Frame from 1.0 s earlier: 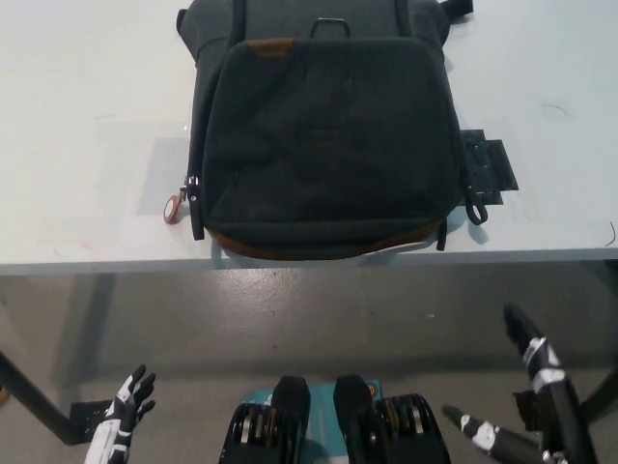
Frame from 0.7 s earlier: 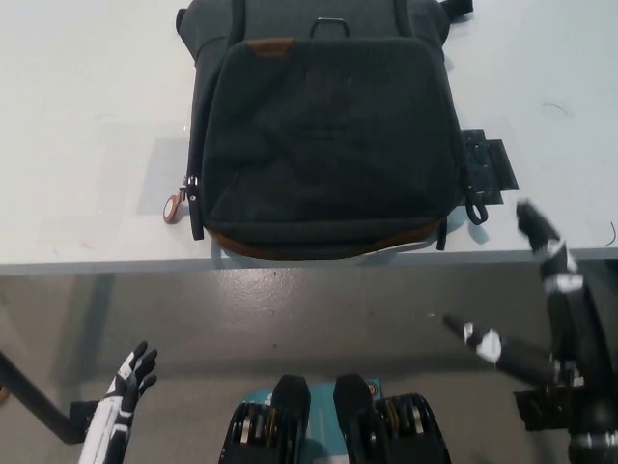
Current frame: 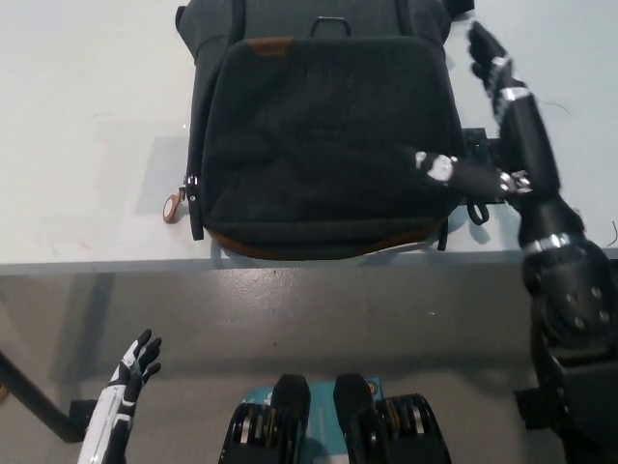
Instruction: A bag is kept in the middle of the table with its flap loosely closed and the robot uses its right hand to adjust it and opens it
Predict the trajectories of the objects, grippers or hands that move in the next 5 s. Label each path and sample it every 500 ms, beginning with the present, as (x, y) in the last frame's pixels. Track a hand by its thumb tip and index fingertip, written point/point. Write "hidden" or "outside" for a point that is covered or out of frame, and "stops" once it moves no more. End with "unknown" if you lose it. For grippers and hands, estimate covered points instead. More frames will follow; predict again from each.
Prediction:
dark grey backpack with flap: (322, 130) (321, 130) (320, 130) (316, 129) (310, 129) (312, 130) (316, 132) (315, 175) (314, 193) stops
left robot hand: (159, 365)/(149, 331) (165, 378)/(150, 339) (162, 381)/(145, 340) (163, 381)/(146, 340) (163, 381)/(148, 338) (167, 373)/(151, 331) (168, 373)/(163, 336) (164, 355)/(173, 331) (167, 339)/(179, 320) (172, 344)/(179, 319) (175, 355)/(168, 317)
right robot hand: (401, 152)/(476, 24) (374, 141)/(434, 31) (377, 147)/(426, 33) (368, 143)/(415, 52) (362, 127)/(408, 63) (374, 138)/(423, 79) (382, 208)/(401, 154) (396, 332)/(399, 231) (402, 414)/(417, 303) (435, 440)/(462, 330) (445, 432)/(488, 327)

